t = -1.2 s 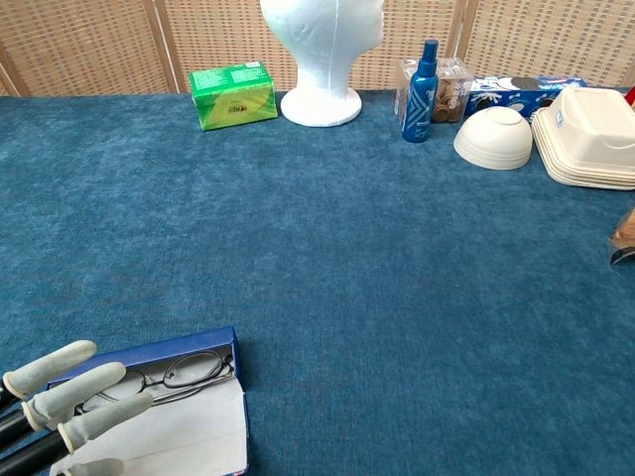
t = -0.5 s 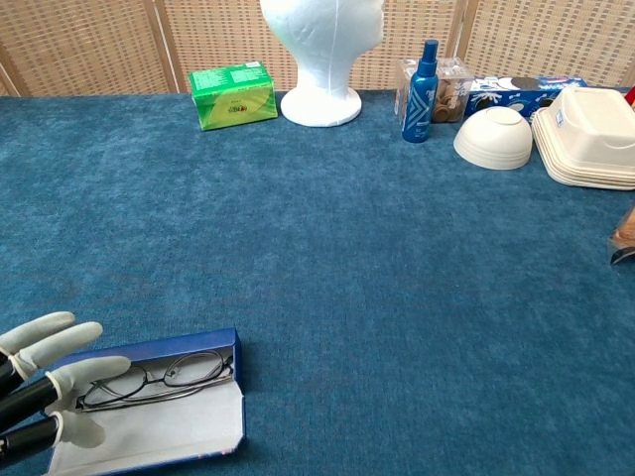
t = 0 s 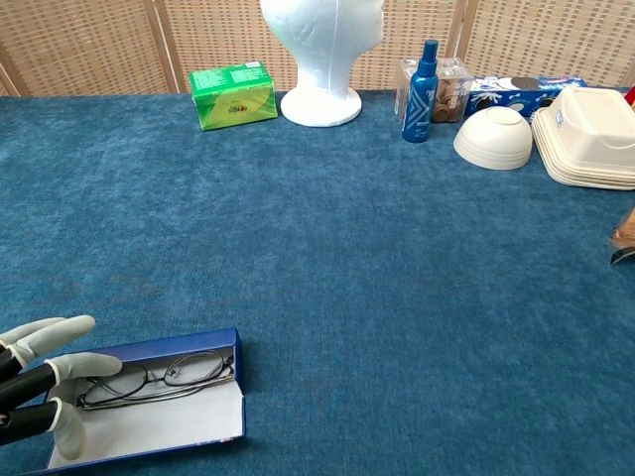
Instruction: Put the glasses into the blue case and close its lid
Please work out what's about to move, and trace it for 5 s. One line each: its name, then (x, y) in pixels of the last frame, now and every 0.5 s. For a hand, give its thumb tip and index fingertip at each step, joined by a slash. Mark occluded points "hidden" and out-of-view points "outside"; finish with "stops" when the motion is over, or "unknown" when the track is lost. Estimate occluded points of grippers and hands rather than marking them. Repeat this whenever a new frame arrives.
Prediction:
blue glasses case: (144, 400) (140, 397) (134, 387) (134, 377) (137, 370) (137, 364) (137, 359) (139, 354) (142, 351) stops
dark thin-framed glasses: (157, 382) (158, 376) (152, 372) (150, 370) (155, 368) (153, 363) (151, 357) (150, 355) (150, 354) hidden hidden
five-fingered robot hand: (40, 474)/(72, 454) (35, 463)/(52, 442) (22, 427)/(32, 411) (26, 395)/(33, 383) (44, 371)/(50, 361) (51, 352)/(58, 341) (58, 338)/(67, 322) (67, 326)/(77, 302) (76, 316)/(88, 277) (81, 301)/(93, 243) (75, 277)/(85, 203)

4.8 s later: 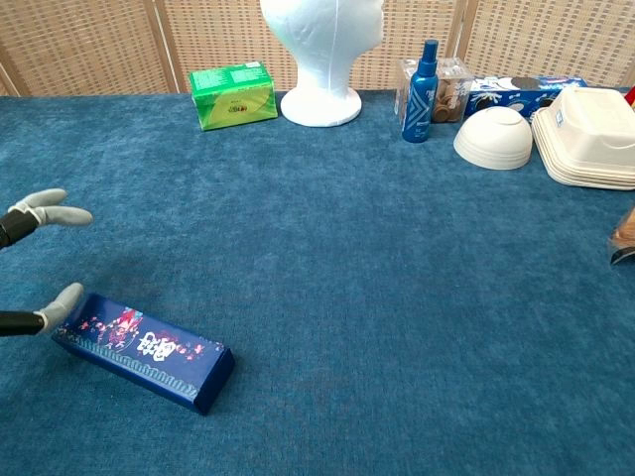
blue glasses case: (144, 352) (144, 352) (144, 352) (144, 352) (144, 352) (142, 336) (142, 274) (170, 258) (177, 260) stops
five-fingered robot hand: (79, 287)/(89, 218) (57, 277)/(75, 191) (8, 323)/(63, 211) (34, 366)/(118, 257) (91, 374)/(157, 302) (109, 355)/(156, 301) (116, 295)/(149, 242) (150, 275)/(178, 217) (113, 260)/(154, 161) (0, 218)/(30, 110) outside

